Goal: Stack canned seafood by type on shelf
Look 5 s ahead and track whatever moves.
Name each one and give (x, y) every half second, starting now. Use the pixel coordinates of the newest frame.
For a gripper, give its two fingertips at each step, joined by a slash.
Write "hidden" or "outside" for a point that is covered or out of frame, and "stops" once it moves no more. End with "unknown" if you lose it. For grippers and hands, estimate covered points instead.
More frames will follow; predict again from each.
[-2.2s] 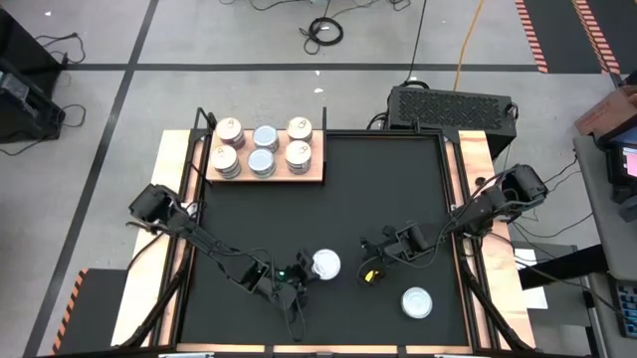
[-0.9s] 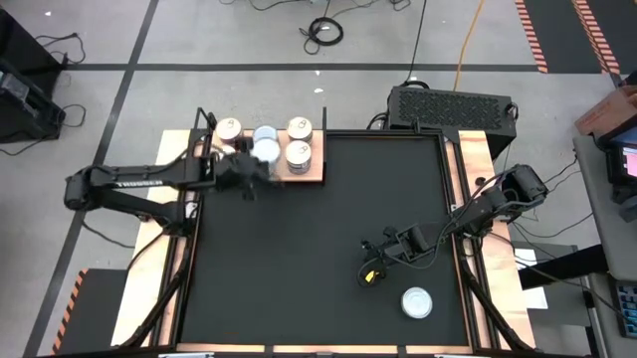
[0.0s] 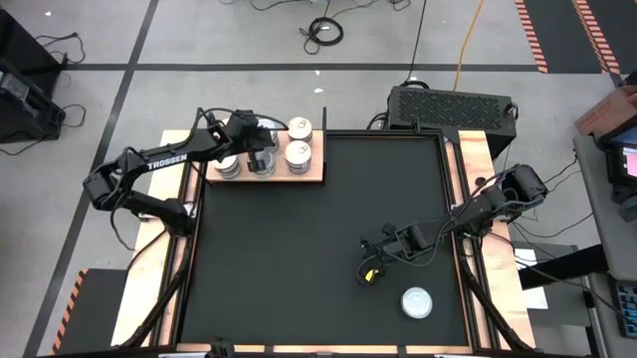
light blue can with silver lid: (416, 302) (416, 302) (416, 302) (416, 302) (415, 302) (400, 290) (378, 268) (359, 254) (342, 246) stops
left gripper: (265, 125)/(270, 148) (264, 123)/(271, 151) (270, 152)/(273, 175) (284, 234)/(282, 245) (299, 275)/(296, 283) (315, 294)/(312, 301) (329, 276)/(327, 284) (335, 256)/(332, 265) (335, 240)/(332, 250) (337, 237)/(334, 252) (338, 234)/(335, 254)
right gripper: (360, 245)/(369, 270) (360, 245)/(368, 270) (364, 257)/(372, 282) (400, 314)/(412, 335) (410, 296)/(421, 318) (396, 278)/(403, 302) (374, 257)/(380, 280) (356, 244)/(361, 266) (340, 237)/(346, 259) stops

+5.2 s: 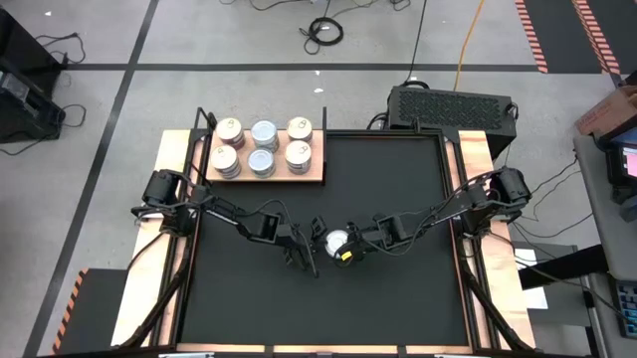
light blue can with silver lid: (338, 244) (339, 243) (337, 239) (335, 234) (329, 226) (305, 208) (281, 186) (261, 160) stops
left gripper: (338, 233)/(335, 255) (341, 233)/(338, 255) (339, 229)/(337, 251) (336, 225)/(336, 247) (329, 217)/(332, 239) (304, 199)/(308, 221) (278, 176)/(284, 199) (258, 150)/(265, 173) (259, 147)/(263, 170) (260, 147)/(264, 170) (261, 153)/(263, 177)
right gripper: (338, 234)/(342, 257) (338, 234)/(343, 257) (344, 236)/(349, 261) (352, 239)/(357, 266) (356, 241)/(361, 269) (356, 242)/(361, 270) (356, 242)/(361, 270) (356, 242)/(361, 270) (355, 241)/(361, 268) (354, 239)/(359, 266) (350, 237)/(354, 256)

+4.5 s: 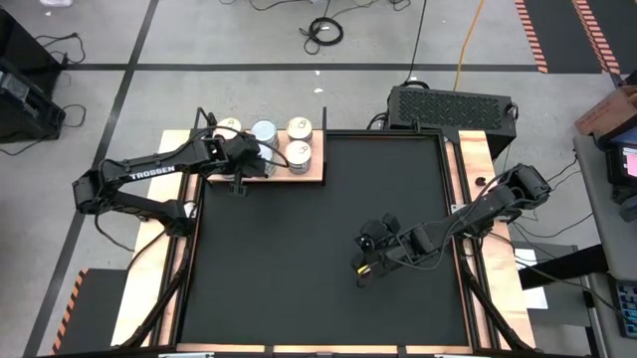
left gripper: (260, 147)/(264, 170) (261, 153)/(263, 177) (262, 158)/(261, 183) (266, 193)/(265, 208) (264, 228)/(263, 231) (254, 229)/(253, 232) stops
right gripper: (354, 239)/(359, 266) (350, 237)/(354, 256) (345, 236)/(349, 246) (341, 234)/(343, 239) (346, 230)/(346, 233) (361, 225)/(361, 228) (371, 222)/(371, 225) (382, 219)/(382, 222) stops

